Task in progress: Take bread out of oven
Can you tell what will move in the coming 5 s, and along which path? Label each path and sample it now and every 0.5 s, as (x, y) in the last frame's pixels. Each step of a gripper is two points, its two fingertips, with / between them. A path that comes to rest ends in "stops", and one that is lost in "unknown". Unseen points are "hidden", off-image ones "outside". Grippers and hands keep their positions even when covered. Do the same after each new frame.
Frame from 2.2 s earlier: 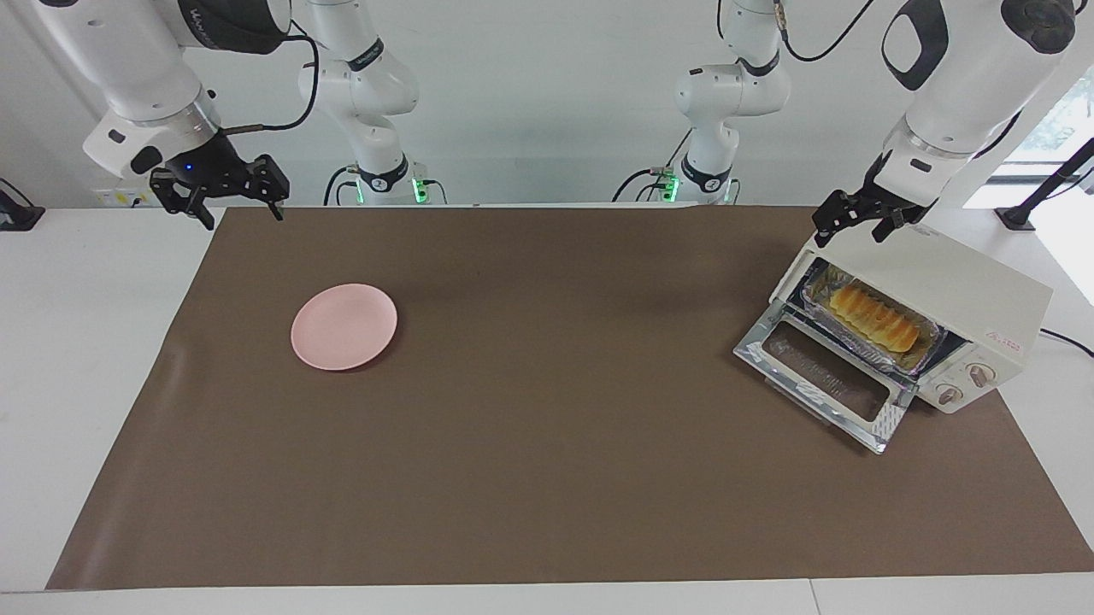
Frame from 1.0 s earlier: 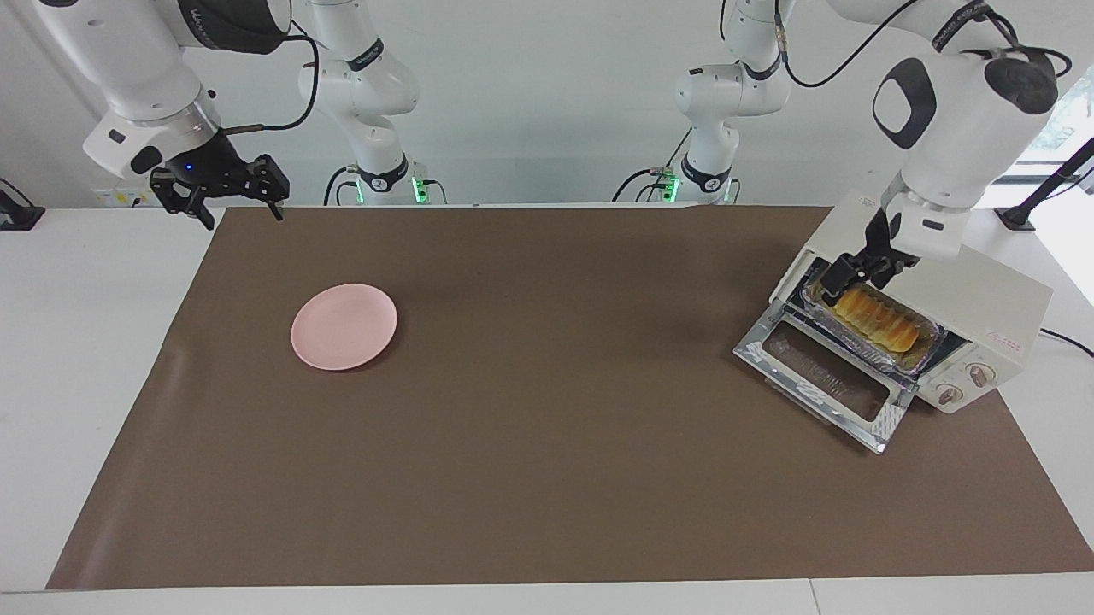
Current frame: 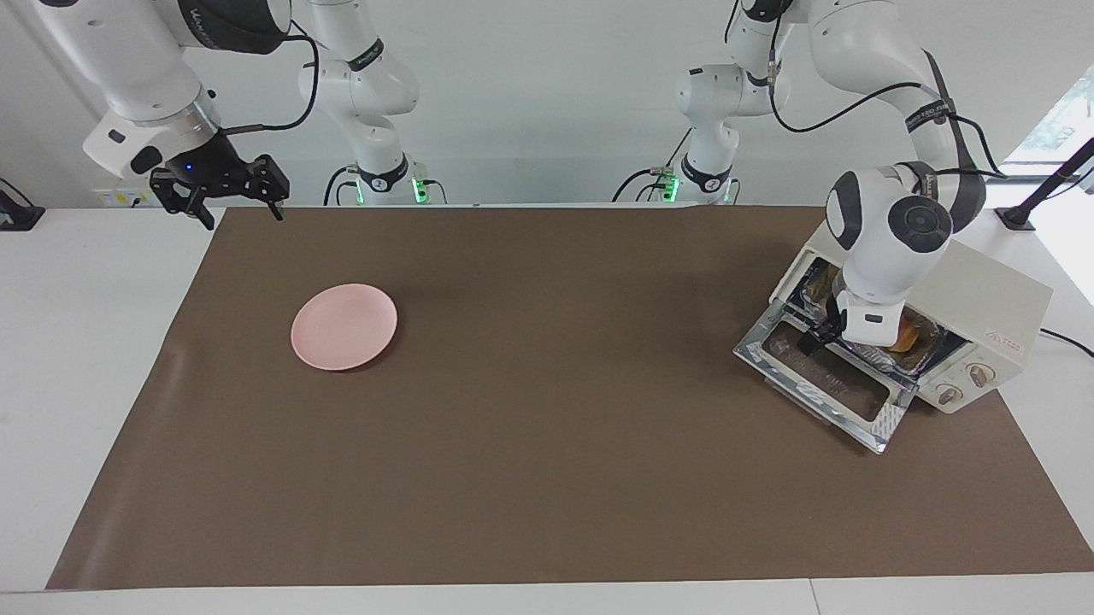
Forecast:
golden ridged bread loaf: (873, 318) (868, 328) (857, 367) (671, 363) (607, 362) stops
aluminium foil tray: (870, 318) (865, 330) (849, 362) (668, 355) (605, 354) stops
robot's left gripper: (812, 354)/(850, 328) (814, 353)/(834, 339) (803, 357)/(804, 357) (600, 346)/(600, 345) (563, 347)/(564, 347) (562, 353)/(571, 351) (630, 345)/(676, 327) (830, 263)/(881, 243) (836, 250)/(888, 237) (826, 238)/(878, 226) (824, 229)/(878, 220)
robot's right gripper: (213, 224)/(277, 216) (213, 224)/(277, 216) (213, 224)/(277, 216) (212, 224)/(276, 216) (213, 224)/(277, 215) (214, 223)/(278, 214) (257, 231)/(321, 224) (398, 287)/(455, 286) (503, 351)/(553, 356) (524, 367)/(572, 371) (530, 367)/(574, 367)

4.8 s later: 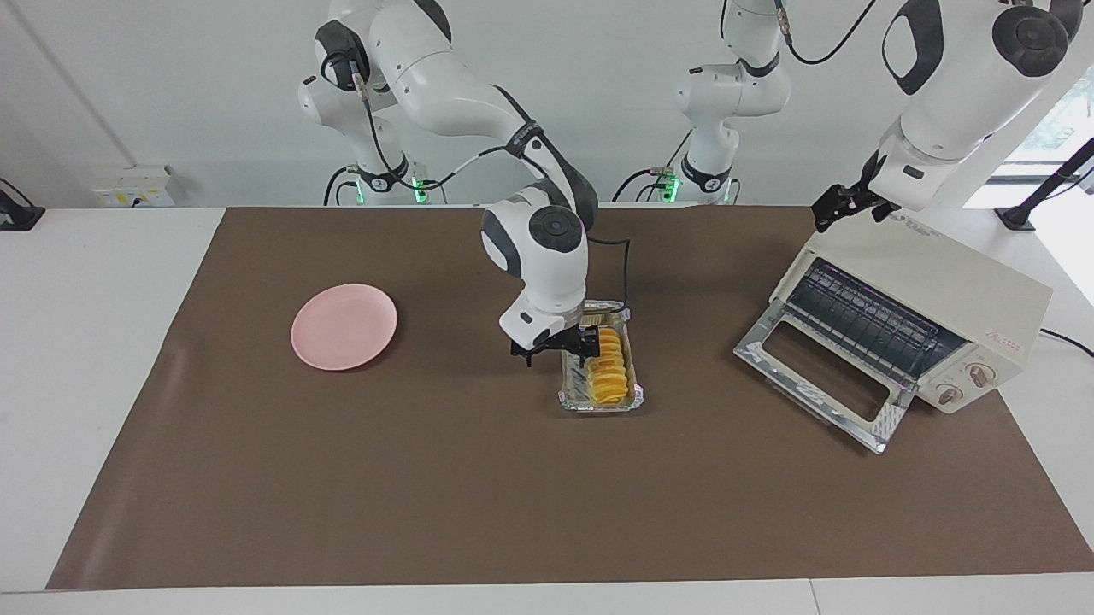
golden ridged bread loaf: (607, 366) (607, 366) (580, 372) (534, 388) (448, 419) (374, 444) (373, 453) (374, 454) (374, 454) (374, 454) (361, 457)
aluminium foil tray: (598, 355) (598, 355) (570, 363) (524, 378) (435, 408) (357, 436) (354, 444) (356, 446) (356, 446) (356, 446) (341, 448)
robot's right gripper: (530, 365)/(578, 366) (538, 369)/(566, 368) (555, 368)/(555, 368) (485, 383)/(486, 383) (349, 427)/(349, 426) (318, 448)/(319, 448) (311, 456)/(317, 455) (302, 436)/(352, 427) (325, 444)/(380, 434) (333, 449)/(386, 441) (348, 448)/(364, 446)

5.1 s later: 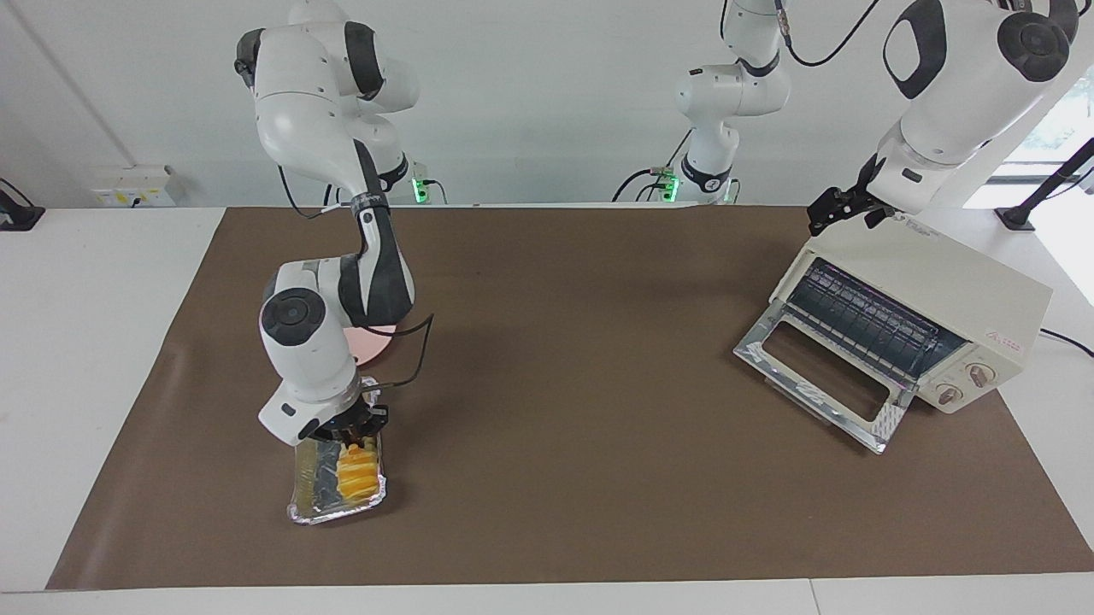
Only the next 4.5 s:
golden ridged bread loaf: (357, 458) (349, 435) (340, 364) (352, 333) stops
robot's right gripper: (349, 445)/(359, 444) (342, 418)/(347, 418) (335, 348)/(340, 348) (348, 322)/(353, 322) (350, 318)/(354, 318) (341, 318)/(363, 317) (310, 309)/(361, 303) (266, 260)/(325, 253) (234, 210)/(298, 201) (234, 219)/(298, 211)

